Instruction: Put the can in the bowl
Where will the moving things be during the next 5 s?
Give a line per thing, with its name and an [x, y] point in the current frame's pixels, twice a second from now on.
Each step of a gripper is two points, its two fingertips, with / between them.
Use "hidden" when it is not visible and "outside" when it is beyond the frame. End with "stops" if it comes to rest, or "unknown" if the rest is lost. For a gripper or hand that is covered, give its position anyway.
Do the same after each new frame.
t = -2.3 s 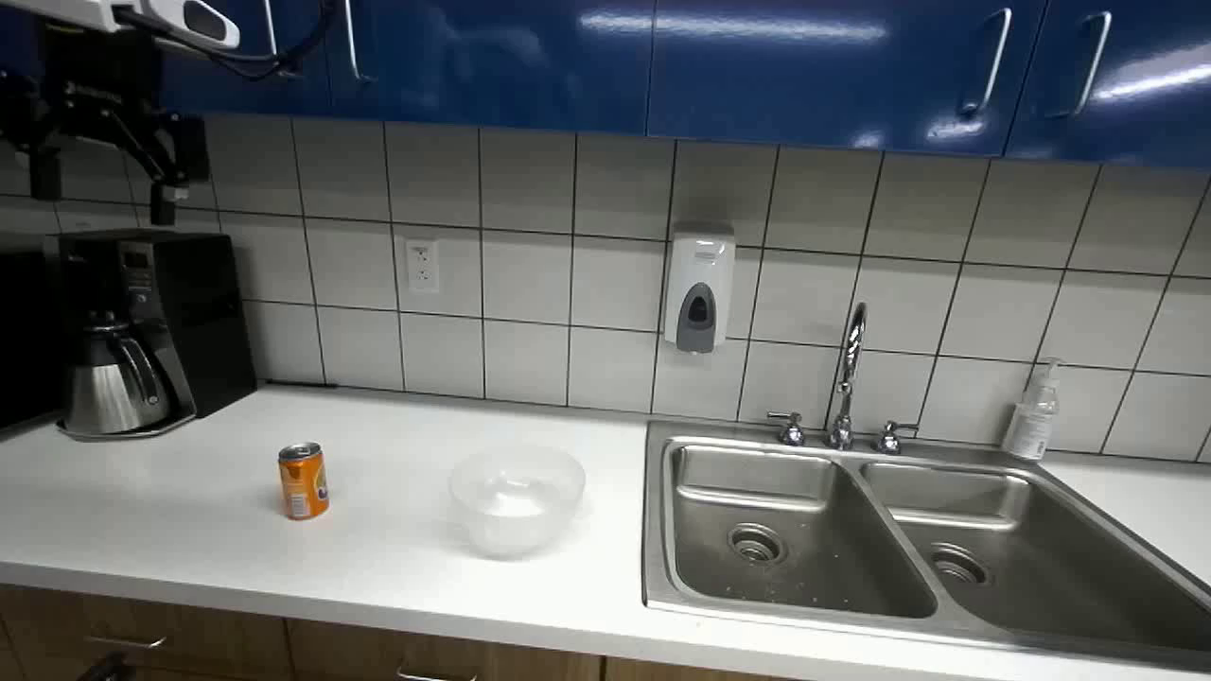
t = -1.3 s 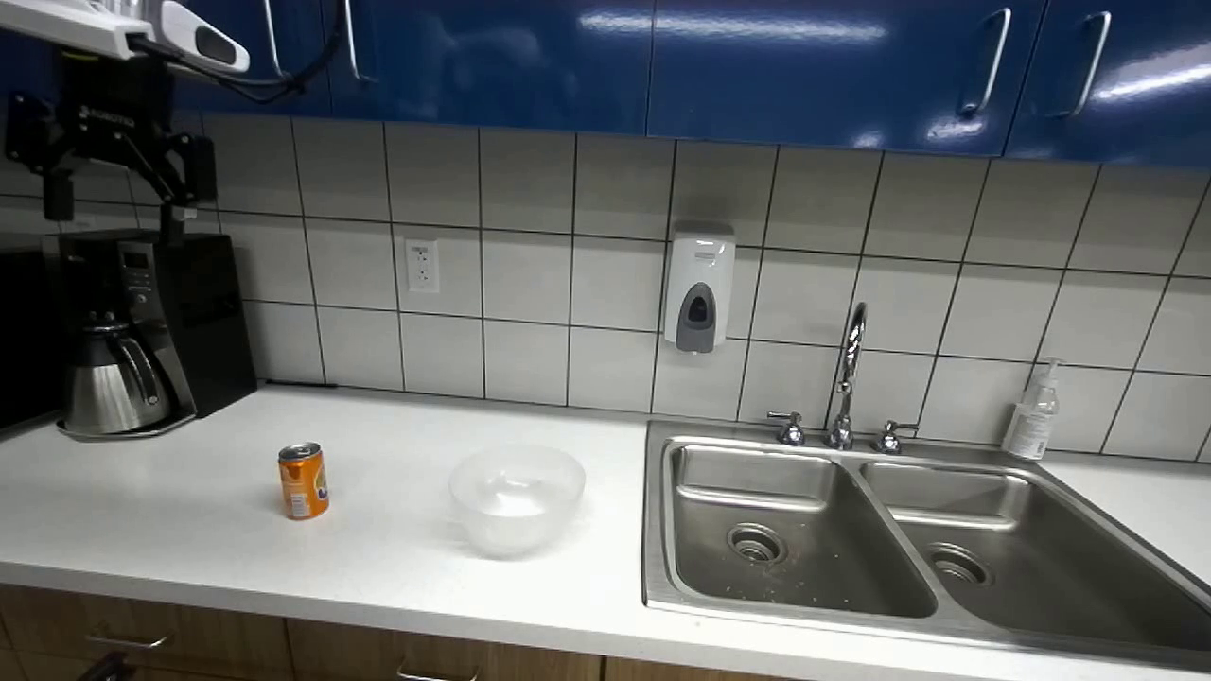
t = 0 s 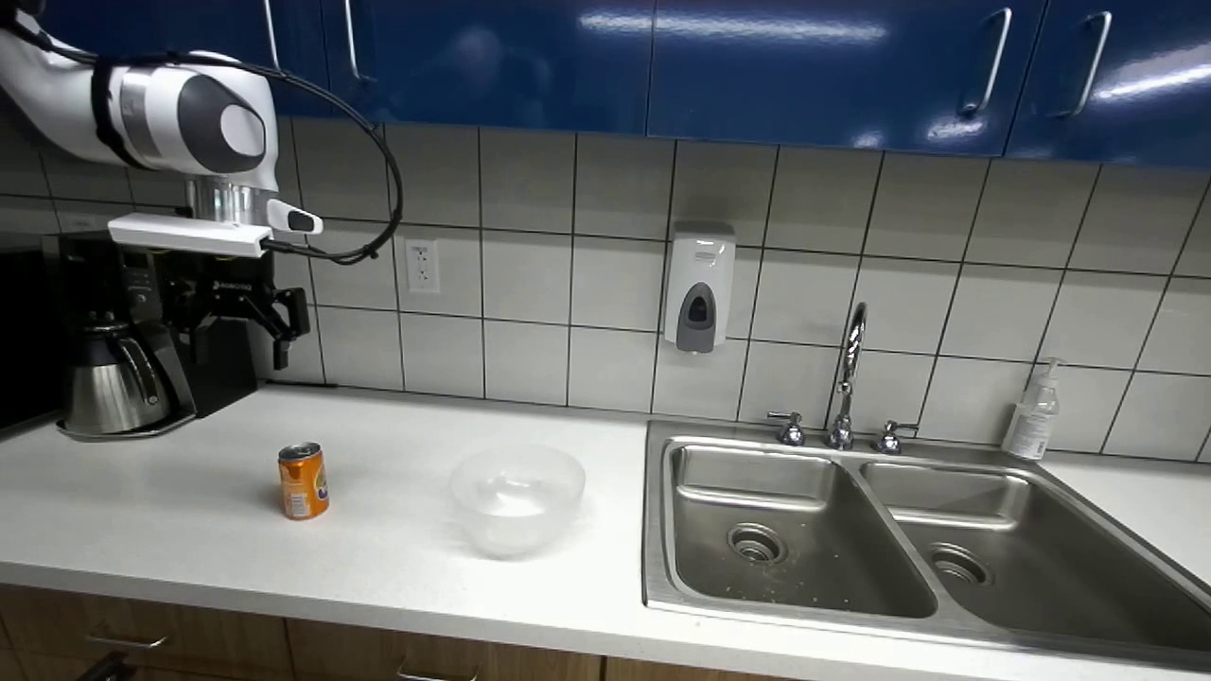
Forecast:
gripper: [280, 367]/[204, 364] [290, 396]/[216, 395] [302, 415]/[233, 416] [316, 423]/[251, 423] [318, 442]/[254, 441] [319, 462]/[257, 461] [331, 462]/[271, 462] stops

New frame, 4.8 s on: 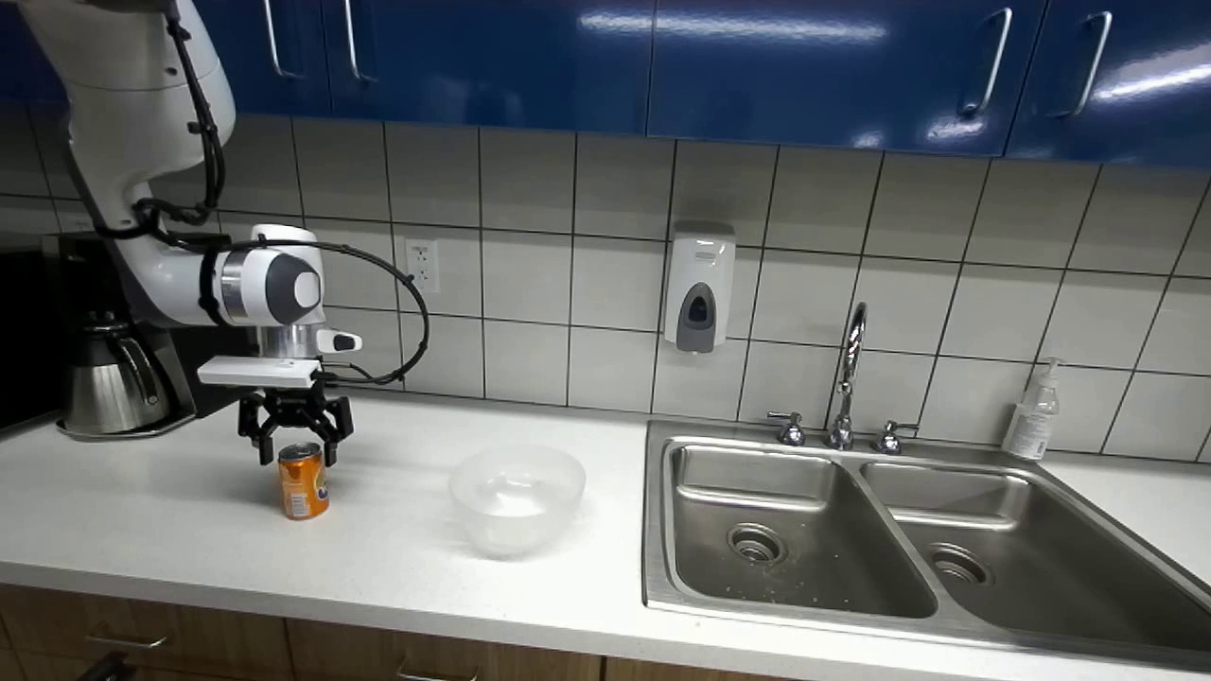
orange soda can: [303, 481] [302, 481] [299, 481] [300, 466] [300, 451] [309, 434] [352, 412] [386, 398] [414, 403] [452, 421] [479, 431]
gripper: [330, 464]/[270, 464] [328, 471]/[268, 471] [318, 480]/[278, 481] [317, 480]/[276, 481] [306, 469]/[265, 471] [326, 433]/[287, 434] [367, 413]/[330, 413] [401, 396]/[365, 395] [429, 402]/[394, 400] [467, 419]/[433, 415] [491, 432]/[459, 428]

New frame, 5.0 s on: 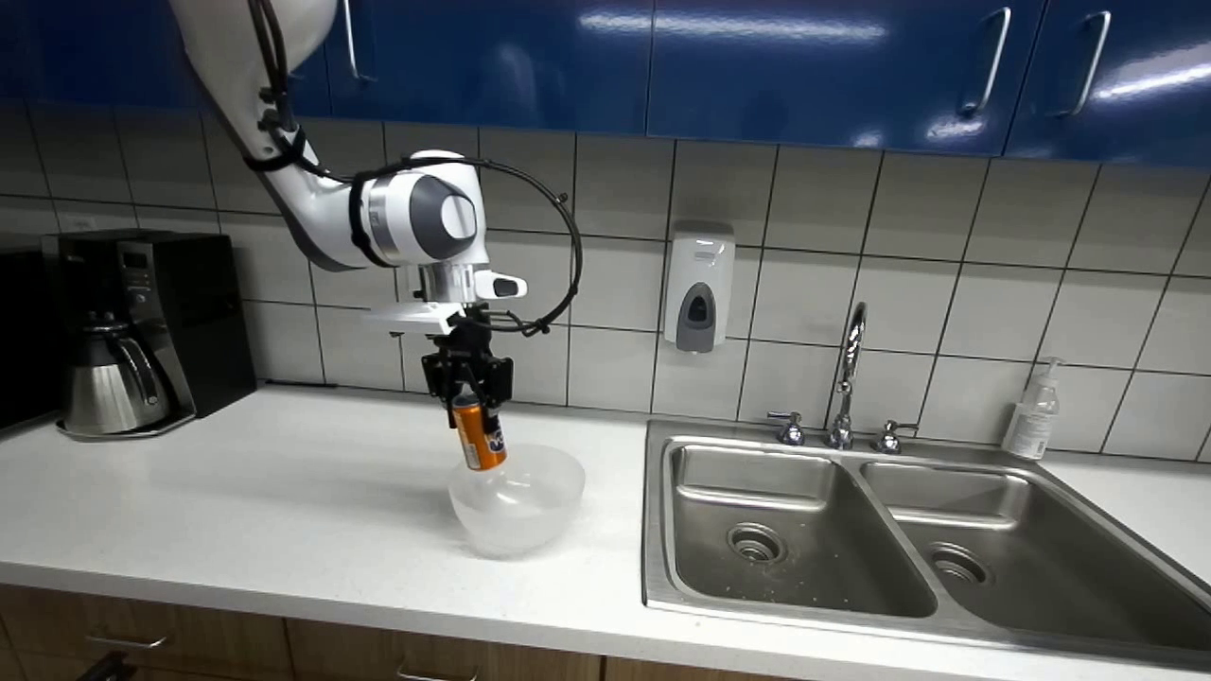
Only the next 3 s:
orange soda can: [479, 431] [490, 449] [502, 466] [513, 482] stops
gripper: [491, 432]/[459, 428] [517, 457]/[487, 451] [525, 485]/[497, 475] [529, 479]/[490, 465] [509, 454]/[465, 442] [455, 433]/[405, 425] [403, 437]/[347, 431]

